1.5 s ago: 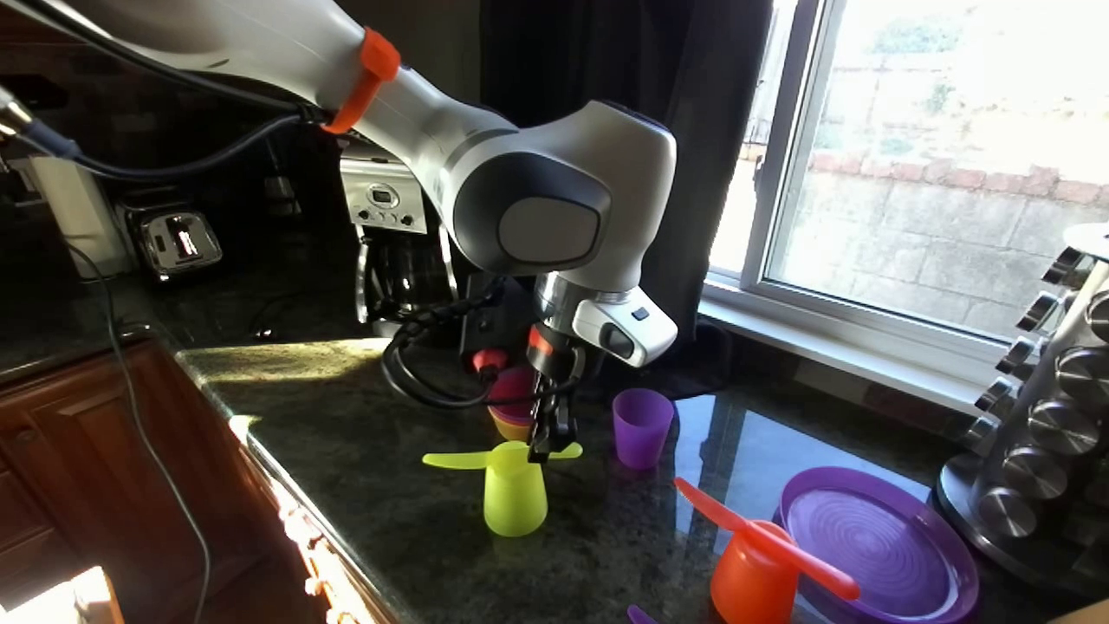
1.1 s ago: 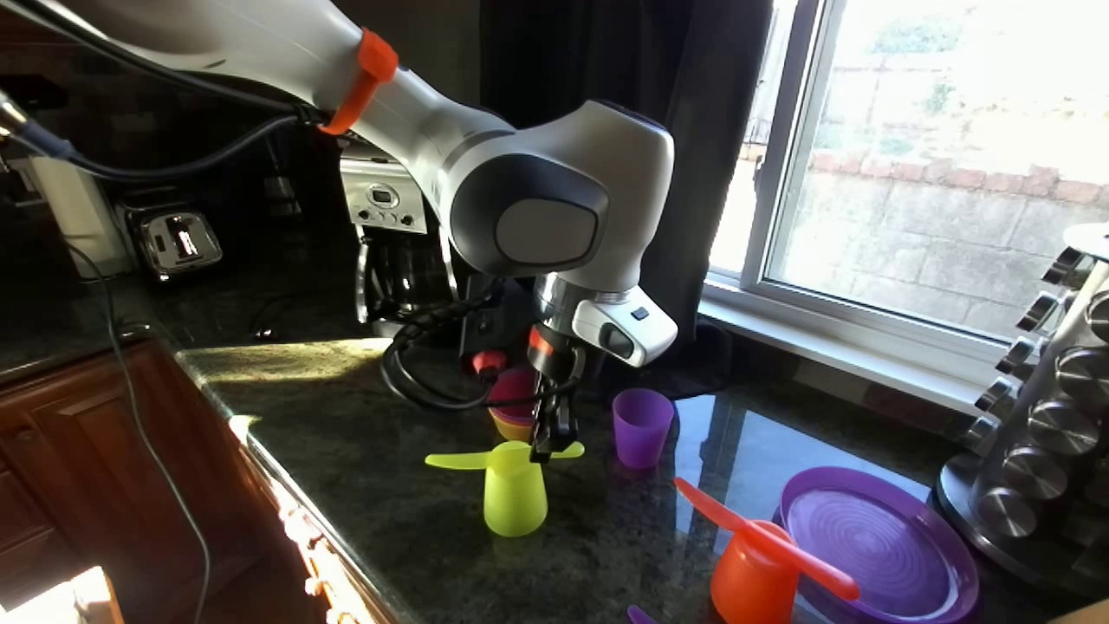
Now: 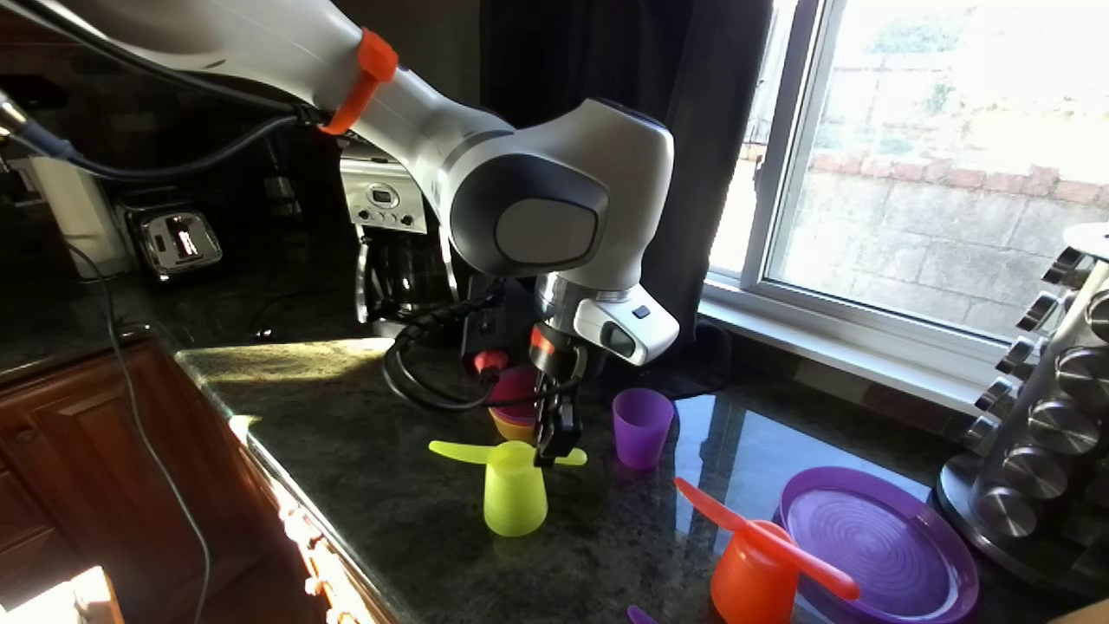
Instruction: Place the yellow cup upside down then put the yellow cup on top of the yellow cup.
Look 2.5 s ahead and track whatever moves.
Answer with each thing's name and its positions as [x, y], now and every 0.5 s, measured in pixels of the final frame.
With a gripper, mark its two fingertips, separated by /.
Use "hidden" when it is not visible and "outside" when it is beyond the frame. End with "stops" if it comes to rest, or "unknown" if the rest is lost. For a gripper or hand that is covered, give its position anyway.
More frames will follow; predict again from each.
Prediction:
gripper: [544, 465]/[541, 439] [549, 475]/[541, 418] [550, 472]/[541, 413] [560, 455]/[538, 397] [531, 444]/[506, 384] [511, 442]/[488, 380]

